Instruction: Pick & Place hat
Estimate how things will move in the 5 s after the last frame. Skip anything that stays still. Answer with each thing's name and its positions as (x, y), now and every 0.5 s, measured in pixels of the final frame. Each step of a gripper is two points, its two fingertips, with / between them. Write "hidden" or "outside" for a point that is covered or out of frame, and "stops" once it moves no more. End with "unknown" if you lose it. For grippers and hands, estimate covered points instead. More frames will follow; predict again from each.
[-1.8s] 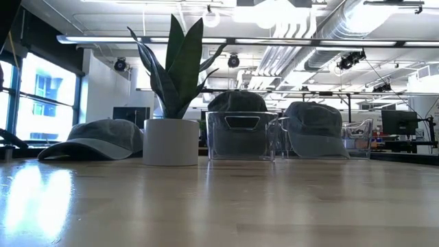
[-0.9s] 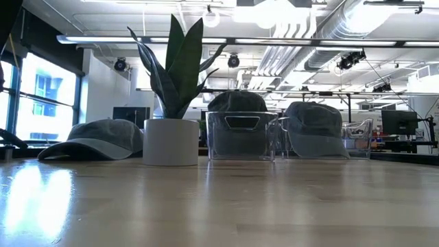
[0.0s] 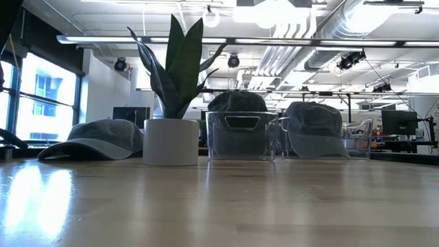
dark grey baseball cap: hidden hidden hidden hidden hidden hidden (254, 16) (252, 24) (249, 36) (244, 48) (241, 52)
robot's left gripper: outside outside outside outside outside outside outside (234, 7)/(234, 7) (238, 38)/(234, 33) (230, 43)/(224, 34) (232, 36)/(227, 26)
robot's right gripper: outside outside outside outside outside outside (268, 18)/(268, 18) outside (266, 17)/(266, 17) (260, 29)/(260, 29) (256, 31)/(256, 31)

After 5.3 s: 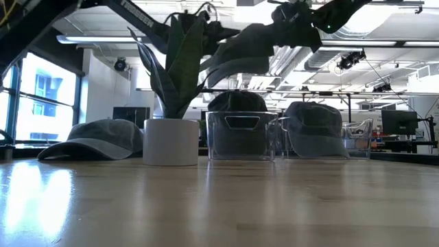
dark grey baseball cap: (240, 52) (244, 49) (244, 52) (244, 57) (251, 57) (254, 54) (248, 58) (241, 62) (240, 63) (251, 75) (255, 87)
robot's left gripper: (244, 39)/(240, 29) (244, 18)/(239, 12) (240, 16)/(239, 16) (243, 22)/(243, 21) (244, 27)/(243, 26) (237, 23)/(232, 17) (229, 23)/(229, 22) (230, 22)/(230, 22) (230, 22)/(230, 22) (229, 34)/(226, 31) (217, 46)/(213, 40)
robot's right gripper: (255, 30)/(255, 30) (260, 31)/(260, 31) (268, 20)/(263, 31) (259, 16)/(251, 33) (259, 19)/(257, 22) (266, 17)/(265, 18) (269, 12)/(266, 15) (259, 11)/(251, 25) (256, 25)/(253, 29) (252, 42)/(251, 43) (248, 37)/(247, 39)

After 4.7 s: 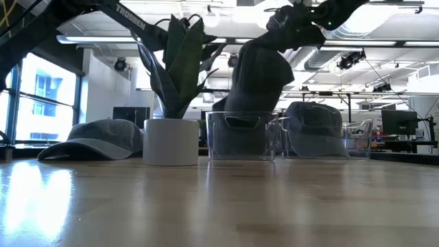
dark grey baseball cap: (259, 82) (253, 91) (247, 99) (245, 110) (244, 113) (244, 113) (243, 115) stops
robot's left gripper: (222, 42)/(218, 35) (218, 45)/(214, 39) (218, 43)/(214, 36) (222, 40)/(218, 33) (224, 37)/(219, 30) (216, 71)/(214, 64) (222, 82)/(220, 77) (221, 84)/(220, 76) (212, 93)/(211, 87) (214, 94)/(211, 87) (215, 94)/(215, 94)
robot's right gripper: (251, 43)/(251, 44) (247, 43)/(246, 45) (242, 65)/(241, 66) (239, 86)/(237, 86) (254, 58)/(252, 66) (274, 78)/(271, 84) (272, 87)/(272, 87) (270, 85)/(270, 85) (268, 84)/(268, 84) (265, 83)/(265, 84) (268, 93)/(268, 93)

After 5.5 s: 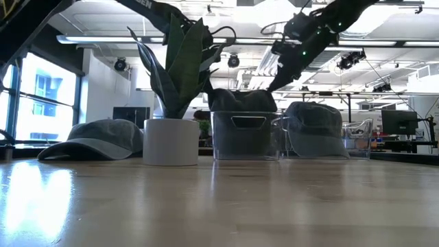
dark grey baseball cap: (96, 141) (96, 141) (96, 141) (96, 141) (96, 141) (106, 136) (165, 93) (227, 48) (267, 23) (287, 28) (284, 30)
robot's left gripper: (215, 96)/(215, 96) (208, 88)/(211, 84) (172, 91)/(176, 82) (109, 113)/(119, 108) (92, 131)/(103, 128) (97, 131)/(98, 130) (161, 62)/(161, 62) outside outside outside outside
robot's right gripper: (270, 90)/(271, 90) (273, 66)/(276, 69) (272, 64)/(275, 67) (271, 63)/(274, 66) (271, 64)/(273, 66) (271, 62)/(273, 65) (275, 47)/(278, 50) (289, 4)/(291, 13) outside outside/(319, 3) (307, 5)/(299, 22)

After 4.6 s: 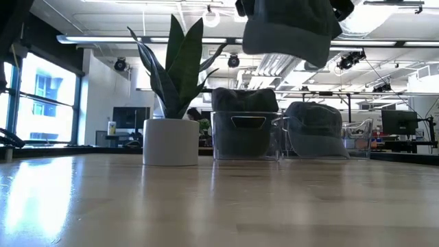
dark grey baseball cap: (291, 29) (282, 30) (282, 32) (295, 75) (317, 134) (317, 135) (340, 110) (397, 56) (368, 24) (388, 18) (351, 9)
robot's right gripper: outside/(317, 2) (308, 9)/(300, 25) outside outside (379, 33)/(360, 57) (383, 54)/(349, 67) (402, 71)/(398, 73) outside outside outside outside

